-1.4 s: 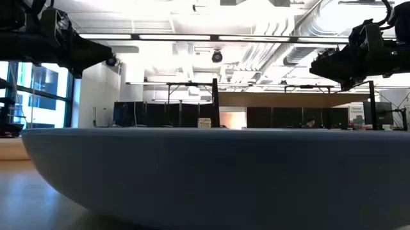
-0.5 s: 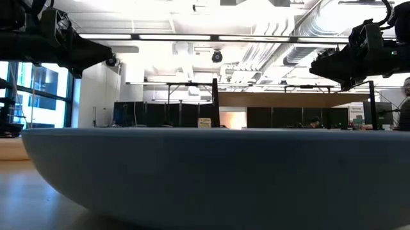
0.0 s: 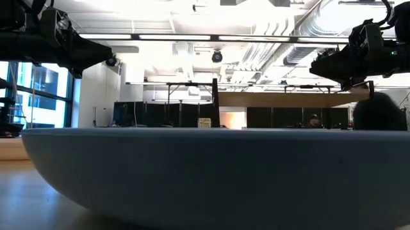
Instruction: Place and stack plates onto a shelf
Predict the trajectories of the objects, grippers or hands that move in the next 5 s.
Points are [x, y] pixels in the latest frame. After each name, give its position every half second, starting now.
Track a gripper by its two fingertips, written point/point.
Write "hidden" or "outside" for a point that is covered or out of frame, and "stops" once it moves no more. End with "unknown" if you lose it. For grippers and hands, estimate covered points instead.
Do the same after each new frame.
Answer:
robot's left gripper: [112, 55]/[111, 51] [112, 55]/[111, 51] [112, 55]/[111, 51] [112, 52]/[111, 48] [110, 34]/[109, 29] [97, 3]/outside outside outside outside outside outside
robot's right gripper: [311, 67]/[309, 71] [311, 67]/[309, 71] [311, 67]/[309, 71] [311, 67]/[309, 71] [311, 66]/[309, 71] [310, 65]/[310, 72] [323, 9]/[319, 18] outside/[321, 3] [328, 23]/[332, 31] [340, 48]/[347, 56] [359, 89]/[368, 93]

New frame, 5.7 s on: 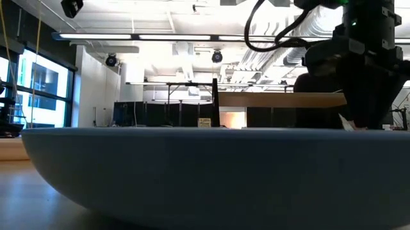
beige plate: hidden hidden hidden hidden hidden [371, 90] [335, 49] [297, 40] [288, 59] [305, 73] [317, 84]
robot's left gripper: outside outside outside outside outside outside [106, 0]/outside [107, 0]/outside [107, 1]/outside [108, 3]/outside [109, 6]/outside
robot's right gripper: [362, 128]/[371, 129] [362, 145]/[371, 144] [365, 153]/[374, 151] [373, 150]/[374, 150] [359, 109]/[359, 109] [339, 72]/[339, 72] [305, 9]/[305, 9] [268, 18]/[268, 18] [274, 49]/[274, 49] [297, 75]/[297, 75] [298, 83]/[298, 83]

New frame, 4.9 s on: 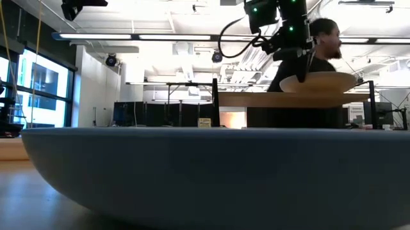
robot's left gripper: [108, 4]/outside [112, 9]/[112, 3] [112, 9]/[112, 3] [112, 9]/[112, 3] [112, 9]/[112, 4] [112, 9]/[112, 4] [112, 8]/[112, 1] [139, 28]/[139, 24] [160, 63]/[159, 62] [169, 86]/[169, 87] [165, 116]/[163, 116]
robot's right gripper: [302, 82]/[302, 82] [295, 85]/[295, 85] [299, 86]/[299, 86] [305, 86]/[305, 86] [302, 87]/[304, 86] [300, 81]/[301, 80] [282, 54]/[285, 55] [273, 17]/[275, 20] [276, 7]/[278, 11] stops

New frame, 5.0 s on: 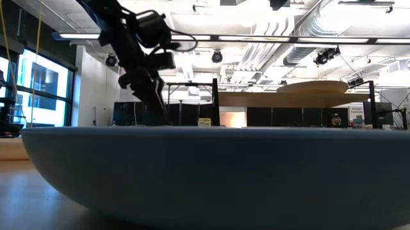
pink plate: hidden hidden hidden hidden [167, 106] [162, 66] [172, 37] [188, 30] [207, 33] [212, 42] [212, 42]
robot's left gripper: [165, 116]/[163, 116] [159, 135]/[157, 136] [157, 146]/[155, 148] [154, 138]/[153, 138] [160, 101]/[160, 101] [155, 63]/[155, 63] [147, 44]/[147, 44] [151, 45]/[151, 45] [172, 45]/[172, 45] [171, 54]/[171, 54] [171, 54]/[171, 54]
robot's right gripper: [274, 9]/[276, 12] [274, 9]/[276, 12] [274, 9]/[276, 12] [274, 9]/[276, 12] [274, 9]/[276, 12] [272, 9]/[275, 13] [250, 11]/[258, 16] [230, 6]/[238, 13] [235, 27]/[242, 32] [241, 40]/[249, 44] [245, 49]/[246, 49]

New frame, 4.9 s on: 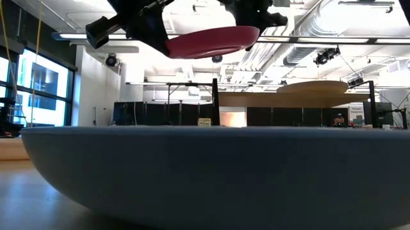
pink plate: [212, 42] [212, 43] [213, 46] [227, 45] [242, 44] [256, 44] [266, 49] [275, 49] [285, 53] [298, 65] [308, 73]
robot's left gripper: [171, 54]/[171, 54] [172, 54]/[171, 55] [173, 53]/[169, 56] [174, 46]/[168, 51] [164, 42]/[159, 47] [161, 52]/[157, 56] [159, 59]/[157, 63] stops
robot's right gripper: [243, 48]/[248, 50] [246, 49]/[246, 49] [247, 49]/[247, 49] [253, 50]/[253, 50] [264, 39]/[264, 39] [280, 40]/[280, 40] [289, 45]/[289, 45] [298, 42]/[298, 42] [307, 47]/[307, 47] [328, 65]/[328, 65] [343, 68]/[343, 68]

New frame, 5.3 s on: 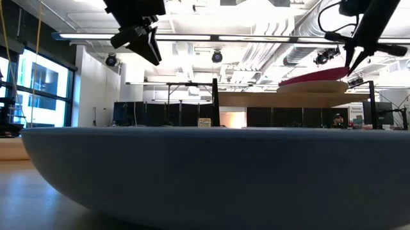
robot's left gripper: [161, 61]/[158, 65] [161, 61]/[158, 65] [161, 61]/[158, 65] [161, 61]/[158, 65] [160, 61]/[158, 65] [160, 61]/[158, 65] [152, 68]/[150, 71] [130, 84]/[130, 85] [111, 113]/[113, 113] [106, 119]/[109, 120] [104, 131]/[107, 132]
robot's right gripper: [344, 75]/[344, 75] [340, 78]/[340, 78] [344, 79]/[344, 79] [343, 79]/[343, 79] [341, 78]/[347, 80] [343, 76]/[349, 77] [335, 68]/[341, 70] [322, 54]/[326, 57] stops

